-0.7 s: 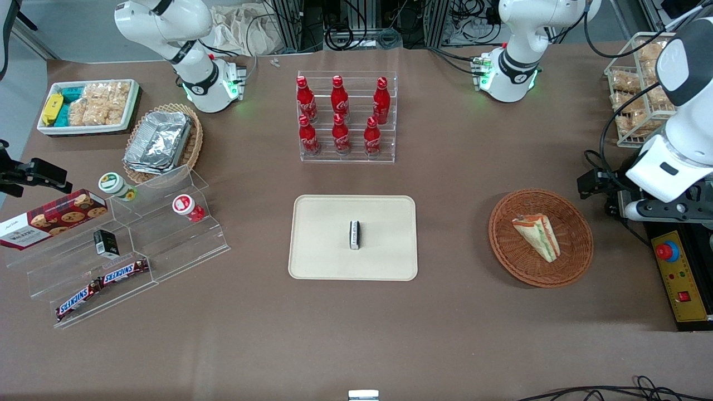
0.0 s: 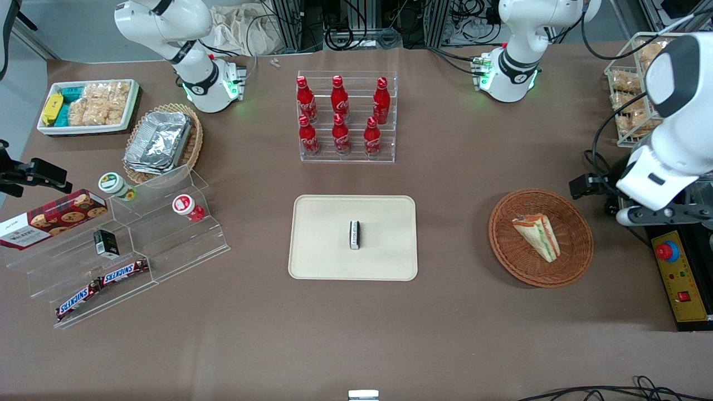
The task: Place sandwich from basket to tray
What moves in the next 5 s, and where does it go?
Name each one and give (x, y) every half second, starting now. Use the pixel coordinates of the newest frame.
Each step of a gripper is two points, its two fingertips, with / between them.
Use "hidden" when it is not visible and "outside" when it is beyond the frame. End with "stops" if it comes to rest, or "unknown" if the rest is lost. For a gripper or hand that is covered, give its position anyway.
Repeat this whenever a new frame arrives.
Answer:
wrapped triangular sandwich: (538, 236) (538, 236) (538, 236) (538, 236) (538, 236) (538, 234) (554, 211) (535, 195) (475, 201) (433, 206) hidden
gripper: (575, 202)/(618, 199) (553, 214)/(585, 199) (538, 232)/(563, 213) (534, 237)/(557, 219) (532, 241)/(552, 223) (536, 236)/(544, 228) (551, 212)/(559, 205) (535, 188)/(542, 185) (477, 181)/(484, 180) (416, 194)/(422, 195) (396, 210)/(402, 211)

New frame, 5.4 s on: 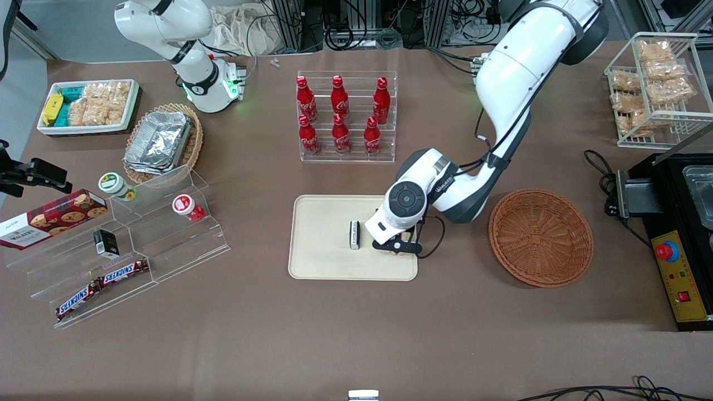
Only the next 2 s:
gripper: (394, 222)/(401, 222) (388, 225)/(415, 226) (404, 224)/(440, 221) (481, 207)/(525, 207) (540, 196)/(588, 193)

